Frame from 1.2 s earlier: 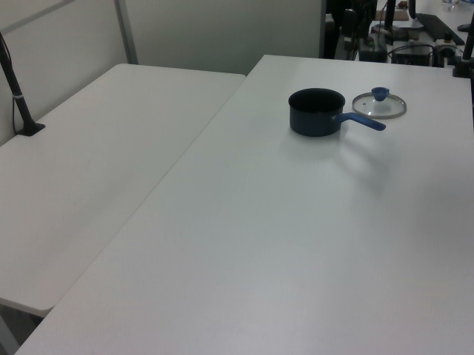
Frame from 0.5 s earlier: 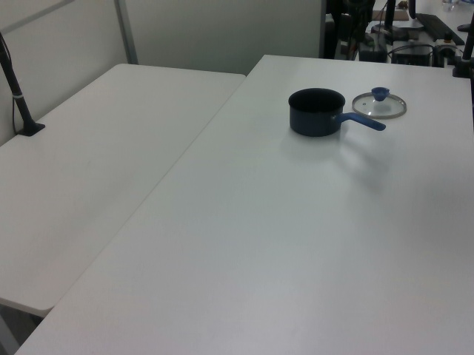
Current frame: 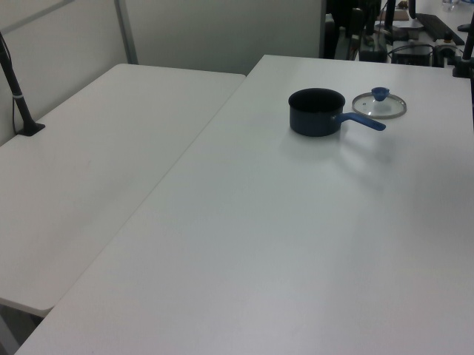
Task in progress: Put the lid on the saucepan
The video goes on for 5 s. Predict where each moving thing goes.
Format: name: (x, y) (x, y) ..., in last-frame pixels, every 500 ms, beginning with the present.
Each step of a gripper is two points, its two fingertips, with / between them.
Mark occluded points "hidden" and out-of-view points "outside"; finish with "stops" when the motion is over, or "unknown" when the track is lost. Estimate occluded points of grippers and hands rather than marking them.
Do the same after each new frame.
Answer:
glass lid with blue knob: (379, 104) (379, 104) (379, 104) (379, 102) (378, 97) (361, 71) (327, 86) (316, 95) stops
robot gripper: (354, 50)/(362, 39) (367, 77)/(373, 65) (377, 94)/(382, 82) (378, 99)/(382, 92) (376, 94)/(380, 87) (359, 68)/(364, 61) (325, 84)/(330, 77) (313, 92)/(318, 85) (312, 95)/(317, 85) (313, 90)/(319, 76) (313, 73)/(321, 58)

